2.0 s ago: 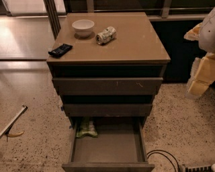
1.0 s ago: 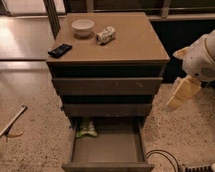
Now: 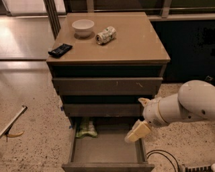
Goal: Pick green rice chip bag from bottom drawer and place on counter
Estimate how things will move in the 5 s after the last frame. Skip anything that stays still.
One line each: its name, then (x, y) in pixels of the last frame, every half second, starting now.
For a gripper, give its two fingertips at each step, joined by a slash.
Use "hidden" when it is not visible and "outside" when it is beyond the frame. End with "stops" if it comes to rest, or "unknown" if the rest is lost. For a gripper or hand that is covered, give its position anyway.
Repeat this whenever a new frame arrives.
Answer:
robot gripper: (138, 99)/(126, 140) (133, 108)/(120, 146) (134, 108)/(120, 146) (127, 113)/(112, 148) (118, 119)/(103, 149) (111, 125)/(95, 151) (107, 129)/(91, 154) (108, 129)/(91, 154) (108, 128)/(91, 153) (105, 126)/(89, 149) (102, 124)/(86, 145)

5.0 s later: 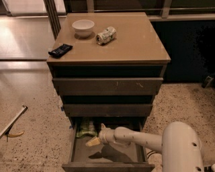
green rice chip bag: (87, 127) (87, 127) (87, 127) (87, 127) (87, 127) (87, 127) (87, 127) (87, 127) (88, 127) (90, 128) (95, 131)
robot gripper: (102, 124)/(86, 145) (101, 123)/(85, 143) (100, 122)/(84, 142) (98, 122)/(82, 141) (96, 121)/(81, 138) (94, 121)/(80, 135) (92, 122)/(80, 135) (91, 124)/(81, 134) (90, 125)/(85, 133) (92, 127)/(89, 132) (97, 129)/(94, 135)

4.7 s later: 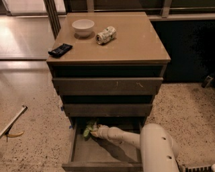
green rice chip bag: (92, 129) (97, 131) (102, 134) (108, 136) (114, 137) (120, 137) (123, 137) (127, 136) (135, 134) (146, 131) (158, 128)
robot gripper: (94, 128)/(91, 133) (99, 130)/(95, 136) (105, 132)/(102, 139) (111, 133)/(109, 142) (117, 133)/(116, 142) (122, 133)/(123, 142) (125, 132)/(126, 141) (129, 131)/(130, 140) (137, 128)/(138, 138) (148, 126)/(150, 136) (159, 123)/(163, 133)

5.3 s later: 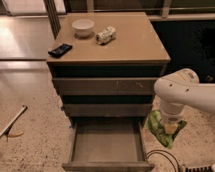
green rice chip bag: (164, 128) (162, 123) (159, 116) (158, 113) (156, 99) (155, 82) (157, 69) (152, 59) (148, 49) (142, 42) (133, 41)
robot gripper: (166, 123)/(169, 133) (164, 119)/(168, 129) (162, 113)/(165, 124) (161, 110)/(164, 121) (159, 96)/(162, 107) (157, 78)/(161, 90) (159, 66)/(162, 77) (155, 55)/(157, 67) (151, 45)/(152, 58) (146, 38)/(146, 51) (138, 37)/(137, 49)

